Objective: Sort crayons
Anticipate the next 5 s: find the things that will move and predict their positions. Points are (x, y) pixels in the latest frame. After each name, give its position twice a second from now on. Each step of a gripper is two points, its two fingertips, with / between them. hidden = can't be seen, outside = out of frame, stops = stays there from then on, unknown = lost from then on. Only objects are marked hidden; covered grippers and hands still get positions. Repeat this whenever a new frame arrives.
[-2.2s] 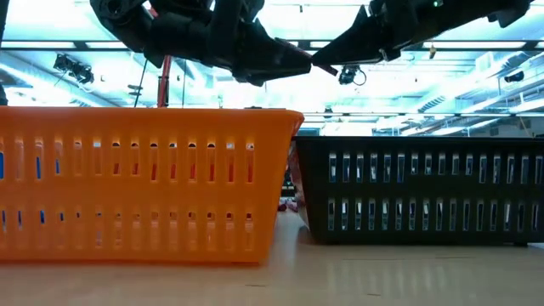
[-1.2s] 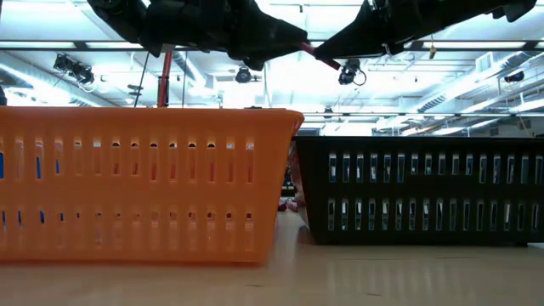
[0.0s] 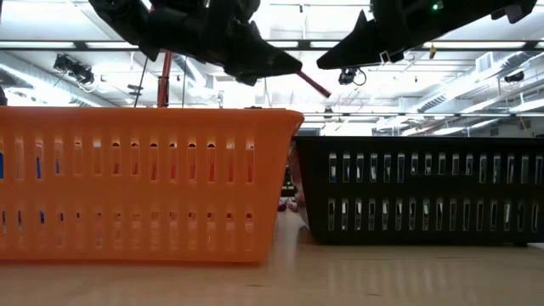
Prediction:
red crayon: (303, 76) (266, 92) hidden hidden hidden hidden hidden hidden hidden hidden hidden
robot's left gripper: (301, 79)/(301, 78) (266, 96)/(265, 94) (246, 134)/(244, 133) (256, 163)/(255, 163) (253, 162)/(247, 162) (248, 142)/(251, 142) (221, 173)/(226, 175) (229, 167)/(234, 169) (220, 170)/(226, 171) (221, 159)/(226, 160) (223, 170)/(227, 172)
robot's right gripper: (319, 66)/(323, 67) (337, 81)/(343, 77) (327, 106)/(332, 106) (327, 108)/(332, 107) (327, 108)/(332, 107) (327, 107)/(331, 107) (326, 107)/(331, 107) (322, 107)/(326, 108) (321, 109)/(325, 110) (315, 107)/(319, 109) (312, 104)/(315, 105)

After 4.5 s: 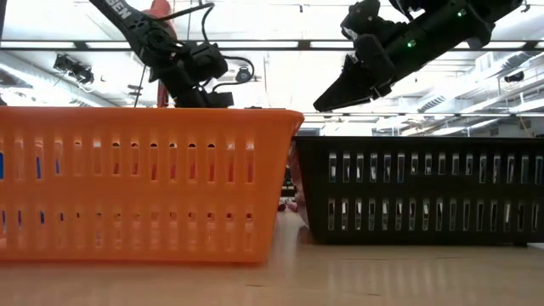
robot's left gripper: (221, 159)/(226, 160) (223, 170)/(227, 172) (225, 184)/(229, 185) (222, 187)/(226, 188) (220, 188)/(223, 189) (212, 186)/(215, 187) (230, 154)/(233, 154) (217, 161)/(219, 160) (197, 176)/(199, 178) (200, 165)/(204, 167) (211, 181)/(215, 182)
robot's right gripper: (315, 107)/(319, 109) (312, 104)/(315, 105) (312, 106)/(314, 108) (311, 104)/(313, 106) (306, 95)/(308, 98) (304, 95)/(306, 97) (292, 137)/(295, 137) (265, 139)/(270, 140) (230, 153)/(236, 153) (237, 154)/(243, 155) (251, 165)/(257, 165)

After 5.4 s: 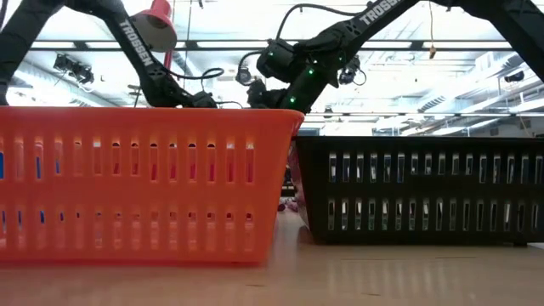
robot's left gripper: (216, 190)/(220, 191) (220, 198)/(223, 200) (221, 200)/(221, 200) (219, 196)/(219, 196) (221, 165)/(221, 165) (166, 188)/(165, 186) (88, 200)/(75, 200) (86, 181)/(75, 181) (52, 164)/(37, 162) (14, 193)/outside (20, 195)/outside
robot's right gripper: (249, 159)/(254, 160) (241, 155)/(245, 156) (243, 158)/(248, 159) (257, 147)/(261, 147) (274, 145)/(278, 145) (275, 149)/(278, 148) (280, 165)/(283, 163) (276, 162)/(279, 161) (272, 160)/(275, 158) (268, 156)/(270, 155) (267, 156)/(270, 155)

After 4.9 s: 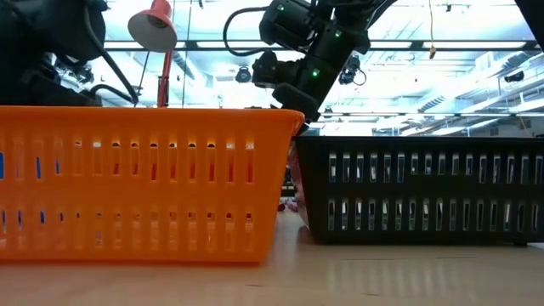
robot's left gripper: (17, 196)/outside (16, 214)/outside (12, 216)/(2, 219) (12, 214)/(9, 215) (11, 188)/(8, 188) (67, 131)/(65, 131) (74, 141)/(70, 140) (59, 171)/(43, 172) (146, 132)/(135, 135) (194, 126)/(188, 132) (217, 135)/(215, 137)
robot's right gripper: (267, 156)/(270, 155) (265, 154)/(267, 154) (265, 155)/(268, 154) (265, 155)/(268, 154) (265, 155)/(268, 154) (265, 155)/(268, 154) (268, 157)/(271, 156) (268, 157)/(271, 156) (287, 128)/(290, 127) (317, 90)/(318, 94) (329, 98)/(330, 103)

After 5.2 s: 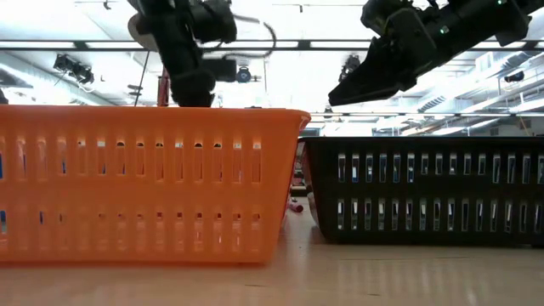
red crayon: hidden hidden hidden hidden hidden hidden hidden hidden hidden (305, 87) (346, 79)
robot's left gripper: (213, 147)/(214, 148) (229, 184)/(231, 186) (220, 197)/(225, 198) (219, 197)/(225, 199) (217, 211)/(223, 213) (217, 212)/(219, 213) (215, 201)/(216, 202) (224, 149)/(225, 148) (253, 111)/(253, 108) (326, 103)/(326, 99) (368, 102)/(368, 97)
robot's right gripper: (331, 98)/(331, 103) (330, 102)/(331, 103) (327, 102)/(328, 104) (326, 100)/(327, 102) (326, 99)/(327, 101) (326, 99)/(327, 101) (326, 99)/(327, 101) (326, 99)/(326, 101) (329, 105)/(331, 104) (350, 109)/(356, 107) (349, 118)/(354, 119)

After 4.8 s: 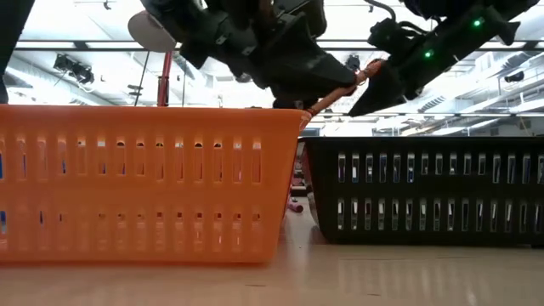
red crayon: (343, 89) (349, 64) (365, 25) (374, 5) (376, 3) (376, 9) (384, 21) (400, 70) (412, 180) (416, 224) (416, 224)
robot's left gripper: (354, 102)/(353, 97) (360, 78)/(359, 75) (372, 29)/(373, 27) (378, 3)/(379, 1) (379, 0)/outside (372, 24)/(374, 19) (321, 41)/(317, 34) (273, 117)/(269, 117) (247, 136)/(246, 136) (231, 169)/(231, 172) (237, 187)/(241, 189)
robot's right gripper: (351, 115)/(357, 114) (360, 97)/(357, 103) (365, 72)/(358, 77) (354, 35)/(349, 43) (349, 21)/(347, 25) (350, 33)/(349, 34) (368, 47)/(367, 50) (408, 101)/(404, 106) (503, 163)/(484, 171) (427, 98)/(413, 109) (374, 88)/(370, 90)

